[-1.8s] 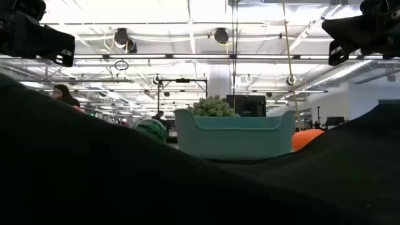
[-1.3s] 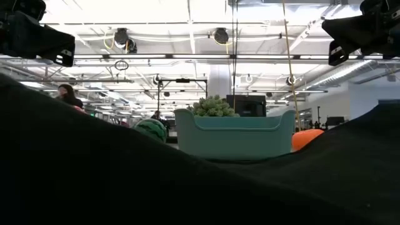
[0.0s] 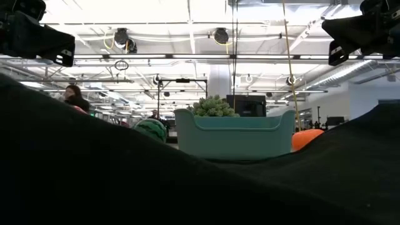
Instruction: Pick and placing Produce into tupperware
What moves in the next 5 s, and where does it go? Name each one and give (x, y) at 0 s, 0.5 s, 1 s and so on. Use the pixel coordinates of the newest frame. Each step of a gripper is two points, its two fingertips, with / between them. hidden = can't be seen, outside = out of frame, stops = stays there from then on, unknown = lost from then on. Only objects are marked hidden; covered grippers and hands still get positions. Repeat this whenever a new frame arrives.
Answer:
robot's left gripper: (73, 40)/(70, 39) (73, 40)/(70, 39) (73, 40)/(70, 39) (73, 40)/(70, 39) (75, 28)/(72, 26) (80, 2)/outside (95, 19)/(94, 17) (98, 25)/(98, 24) (112, 13)/(112, 12) outside (166, 6)/(166, 6)
robot's right gripper: (324, 27)/(324, 27) (324, 27)/(324, 27) (324, 27)/(324, 27) (324, 27)/(324, 27) (324, 27)/(324, 27) (325, 22)/(325, 22) (325, 20)/(325, 20) (323, 19)/(323, 19) (322, 23)/(322, 23) stops

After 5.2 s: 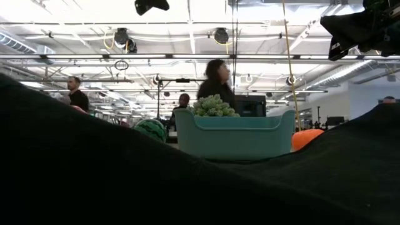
robot's left gripper: (170, 10)/(170, 9) (170, 15)/(170, 14) (163, 27)/(163, 27) (163, 27)/(163, 26) (164, 28)/(162, 19) (164, 32)/(161, 14) (152, 69)/(143, 58) (160, 90)/(155, 80) (157, 105)/(153, 96) (155, 118)/(151, 112) (151, 132)/(144, 128)

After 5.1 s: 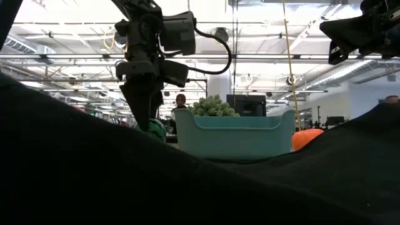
striped toy watermelon: (150, 135) (151, 135) (149, 135) (145, 134) (156, 101) (163, 71) (171, 63) (186, 49) (210, 42) (227, 52) (222, 82)
robot's left gripper: (150, 135)/(144, 132) (156, 136)/(149, 132) (156, 135)/(150, 132) (153, 134)/(146, 130) (166, 102)/(159, 94) (173, 73)/(169, 63) (177, 68)/(175, 55) (191, 58)/(191, 41) (218, 33)/(219, 9) (233, 61)/(233, 41) (222, 89)/(220, 78)

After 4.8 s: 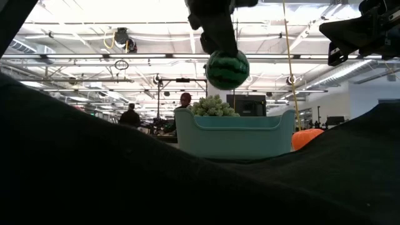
striped toy watermelon: (227, 69) (213, 103) (223, 107) (228, 112) (223, 119) (218, 126) (216, 130) (215, 130) (214, 131) (225, 132) (233, 133)
robot's left gripper: (232, 72)/(231, 57) (219, 103)/(217, 95) (229, 105)/(224, 102) (236, 103)/(234, 99) (229, 112)/(229, 111) (224, 120)/(223, 122) (222, 126)/(219, 129) (222, 127)/(219, 128) (226, 125)/(223, 125) (219, 90)/(210, 84) (200, 35)/(198, 32)

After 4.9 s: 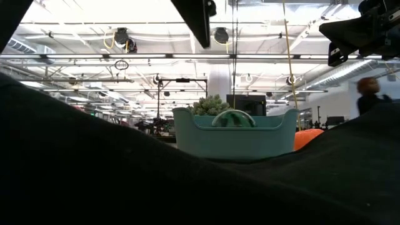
striped toy watermelon: (234, 133) (230, 133) (227, 133) (222, 133) (218, 133) (224, 133) (230, 133) (233, 133) (228, 133) (224, 133) (221, 133)
robot's left gripper: (205, 46)/(201, 42) outside outside outside (132, 21)/(132, 21) (110, 29)/(110, 29) (106, 48)/(106, 48) (105, 58)/(105, 58) stops
robot's right gripper: (321, 31)/(321, 31) (321, 31)/(321, 31) (321, 32)/(321, 32) (321, 32)/(321, 32) (321, 32)/(321, 32) (321, 32)/(321, 32) (320, 35)/(320, 35) (316, 48)/(316, 48) (313, 34)/(313, 34) (292, 21)/(292, 21) (266, 8)/(266, 8)

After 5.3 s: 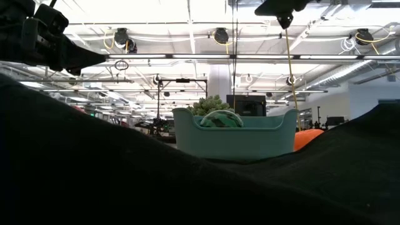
robot's left gripper: (106, 60)/(106, 60) (105, 66)/(105, 66) (105, 65)/(105, 65) (104, 67)/(104, 67) (104, 69)/(104, 69) (103, 71)/(103, 71) stops
robot's right gripper: (255, 10)/(255, 10) (257, 24)/(257, 24) (270, 46)/(270, 46) (287, 49)/(286, 51) (285, 42)/(276, 58) (288, 56)/(273, 73) (303, 92)/(286, 104) (317, 112)/(299, 124) (322, 129)/(303, 138) (321, 142)/(302, 149) (319, 149)/(300, 152)

